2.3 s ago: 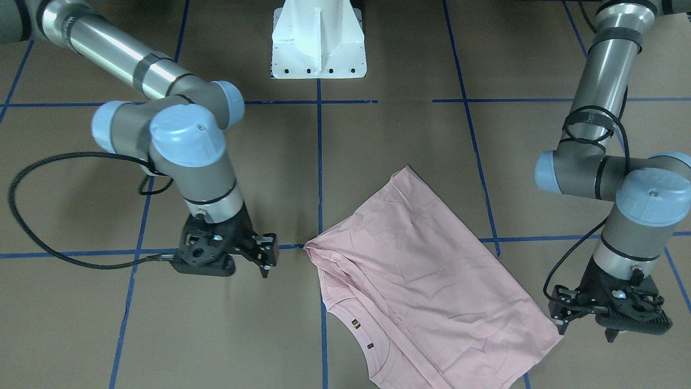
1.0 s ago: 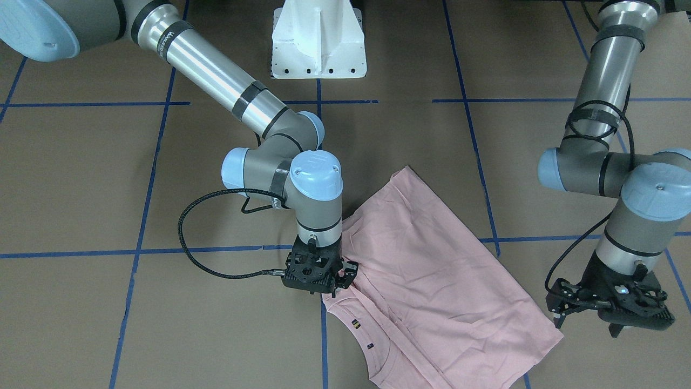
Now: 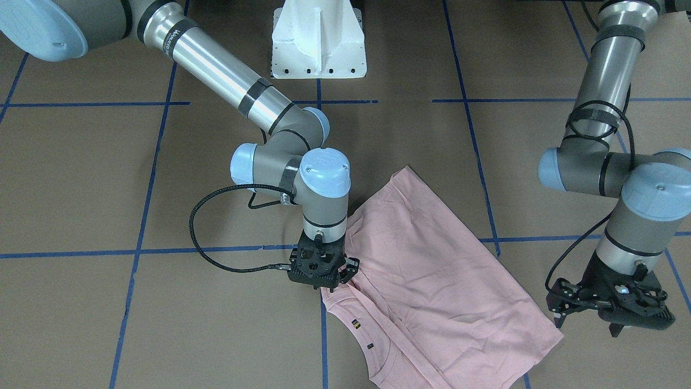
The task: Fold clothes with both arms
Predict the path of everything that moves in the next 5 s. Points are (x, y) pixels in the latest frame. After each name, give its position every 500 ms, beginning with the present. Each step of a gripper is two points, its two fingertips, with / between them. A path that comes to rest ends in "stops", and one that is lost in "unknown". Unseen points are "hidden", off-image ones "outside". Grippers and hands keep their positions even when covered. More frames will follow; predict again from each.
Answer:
pink t-shirt: (428, 299) (428, 299) (425, 297) (380, 278) (339, 261) (325, 252) stops
robot's left gripper: (610, 335)/(558, 326) (610, 335)/(558, 326) (608, 335)/(556, 326) (605, 335)/(553, 325) (595, 332)/(543, 323) (592, 332)/(541, 323) (590, 332)/(538, 322) (581, 328)/(530, 317) (576, 325)/(526, 314) stops
robot's right gripper: (332, 289)/(318, 287) (322, 287)/(321, 287) (321, 273)/(321, 273) (273, 241)/(273, 241) (242, 196)/(242, 196) (250, 178)/(250, 178) (253, 177)/(242, 177) (282, 172)/(242, 171) (297, 174)/(266, 176) (278, 171)/(258, 175) (274, 158)/(257, 162)

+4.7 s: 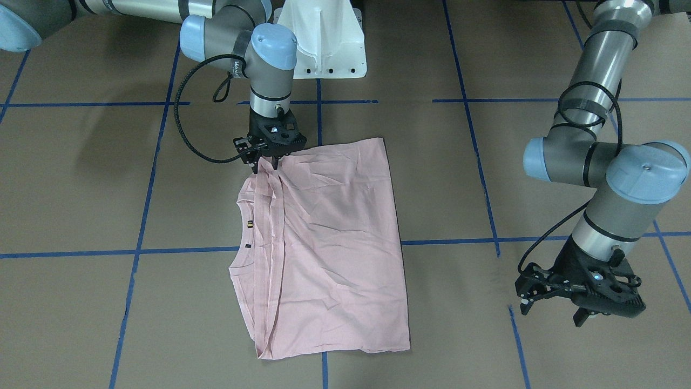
robot's left gripper: (574, 324)/(524, 312) (573, 324)/(523, 312) (572, 324)/(522, 312) (569, 323)/(520, 311) (568, 322)/(518, 310) (565, 322)/(516, 309) (553, 317)/(505, 305) (546, 315)/(499, 303) (540, 312)/(493, 300) (523, 293)/(478, 281) (448, 205)/(412, 195)
robot's right gripper: (274, 168)/(256, 172) (274, 155)/(259, 159) (271, 155)/(262, 157) (269, 159)/(260, 162) (271, 159)/(261, 162) (270, 161)/(261, 163) (264, 163)/(264, 163) (252, 160)/(252, 160) (253, 147)/(249, 148) (264, 144)/(233, 149) (270, 140)/(233, 146)

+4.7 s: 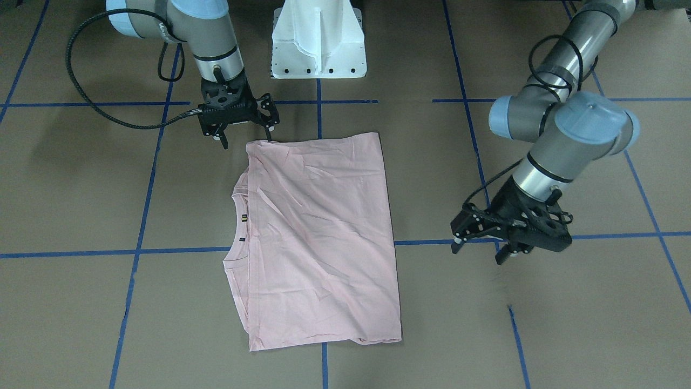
robot's left gripper: (497, 265)/(456, 254) (426, 180)/(393, 171) (389, 156)/(364, 155) (386, 152)/(362, 151) (381, 146)/(358, 145) (374, 144)/(360, 143) (367, 143)/(366, 143) stops
robot's right gripper: (269, 140)/(229, 147) (269, 143)/(232, 147) (268, 146)/(231, 149) (267, 147)/(231, 150) (267, 147)/(230, 150) (266, 148)/(230, 151) (273, 151)/(241, 148) (279, 145)/(253, 136) (280, 152)/(257, 143) (279, 152)/(261, 145) (274, 150)/(273, 150)

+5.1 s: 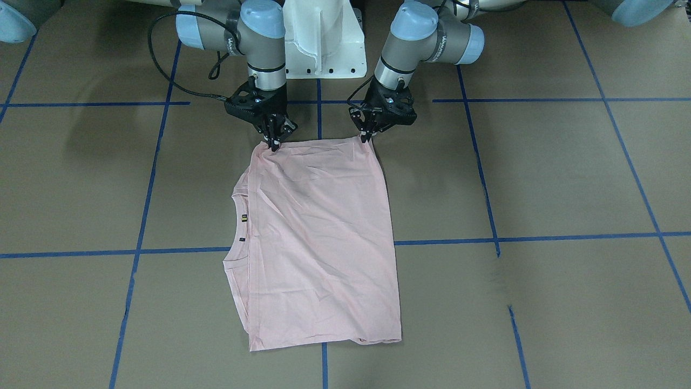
pink t-shirt: (315, 243) (316, 200) (318, 161) (319, 179) (321, 194) (323, 209) stops
robot's left gripper: (363, 142)/(362, 142) (361, 105)/(361, 105) (372, 63)/(371, 63) (385, 145)/(385, 145) (395, 208)/(395, 208) (401, 224)/(400, 224) (425, 230)/(411, 229) (482, 235)/(439, 225) (482, 235)/(439, 225) (475, 232)/(432, 224) (411, 219)/(373, 217)
robot's right gripper: (275, 150)/(274, 149) (270, 118)/(269, 117) (262, 84)/(261, 83) (283, 163)/(282, 162) (290, 222)/(289, 221) (287, 228)/(285, 227) (298, 228)/(277, 221) (336, 195)/(298, 192) (309, 224)/(270, 223) (283, 267)/(239, 264) (284, 268)/(238, 266)

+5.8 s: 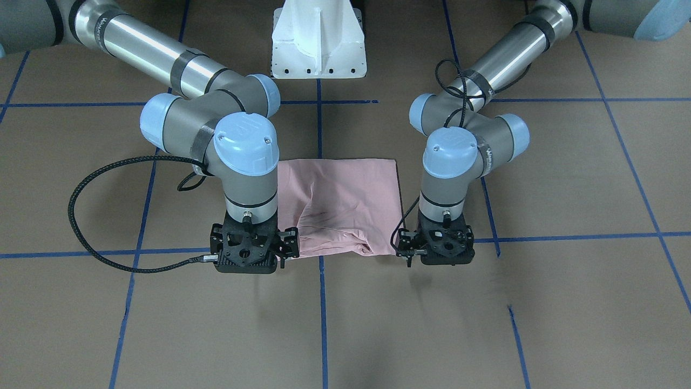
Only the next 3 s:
robot's left gripper: (447, 262)/(407, 263) (500, 256)/(453, 248) (660, 201)/(601, 186) outside outside outside outside
robot's right gripper: (281, 264)/(235, 263) (213, 250)/(163, 254) (19, 205)/outside outside outside stops

